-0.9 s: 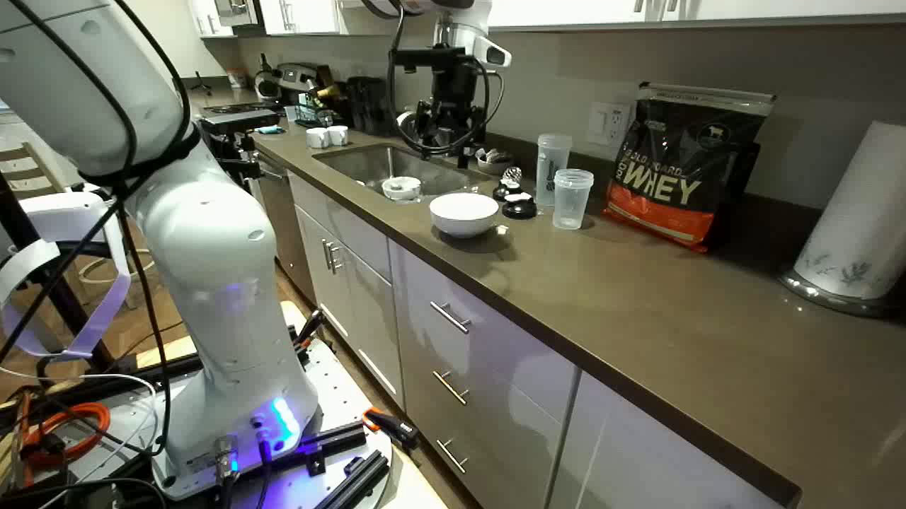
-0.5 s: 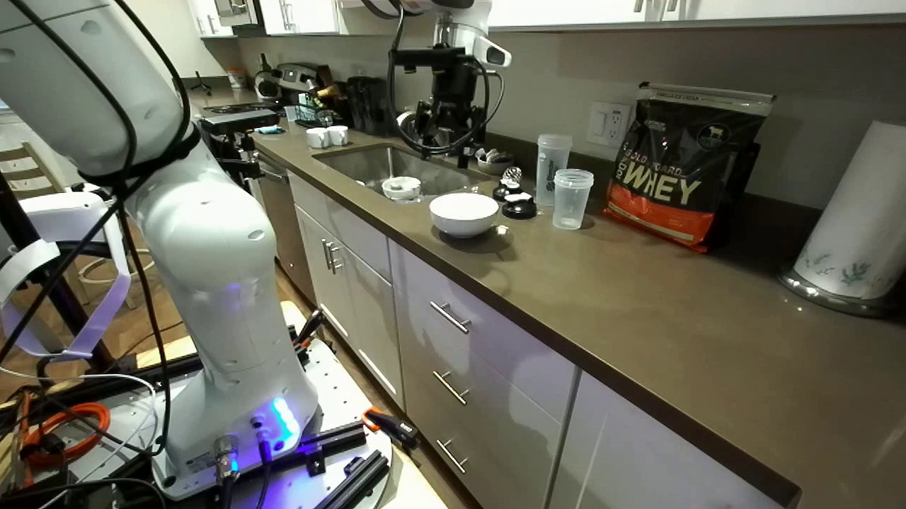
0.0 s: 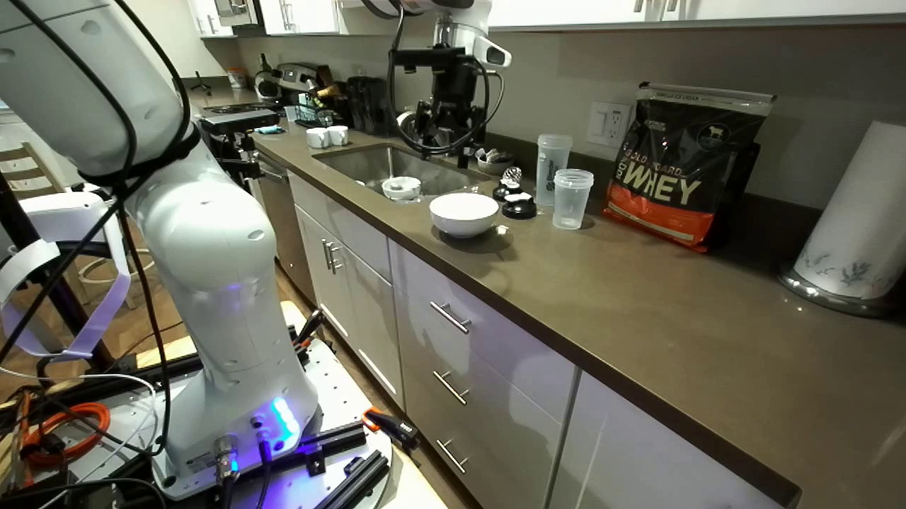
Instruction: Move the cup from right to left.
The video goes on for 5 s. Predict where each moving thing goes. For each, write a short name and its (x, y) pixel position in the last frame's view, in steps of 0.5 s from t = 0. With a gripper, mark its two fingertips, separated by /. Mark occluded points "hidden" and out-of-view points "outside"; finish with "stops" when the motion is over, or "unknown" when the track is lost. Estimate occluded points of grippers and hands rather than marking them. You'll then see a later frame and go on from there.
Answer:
gripper: (461, 168)/(428, 161) (469, 167)/(435, 160) (504, 162)/(476, 154) (550, 166)/(529, 152) (570, 185)/(556, 166) (588, 178)/(577, 158) (592, 188)/(582, 170) (585, 196)/(579, 184) (580, 194)/(579, 192) (576, 199)/(575, 197) (569, 202)/(568, 200)

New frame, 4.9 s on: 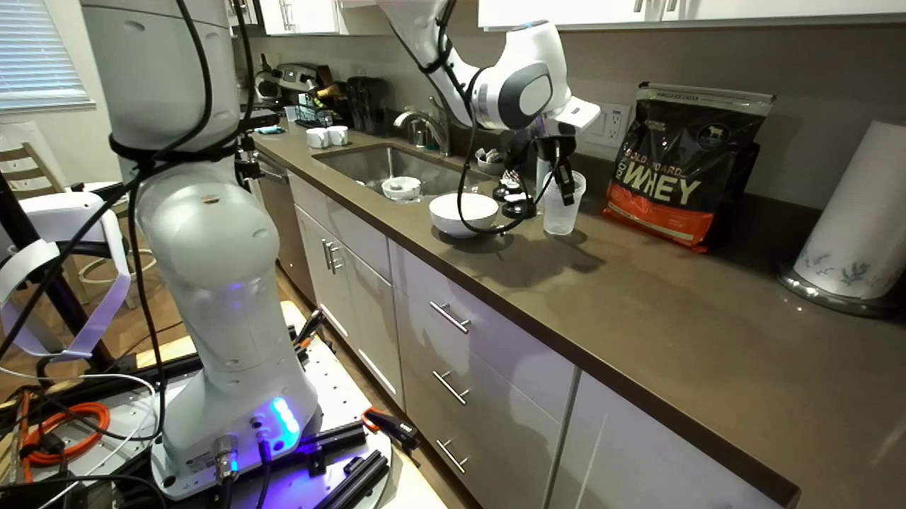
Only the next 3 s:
clear plastic cup: (562, 202) (562, 202) (570, 213) (581, 232) (588, 248) stops
gripper: (569, 203)/(568, 201) (573, 196)/(571, 195) (585, 203)/(583, 202) (597, 232)/(595, 230) (602, 240)/(600, 239) (599, 248)/(594, 242) (598, 233)/(585, 220)

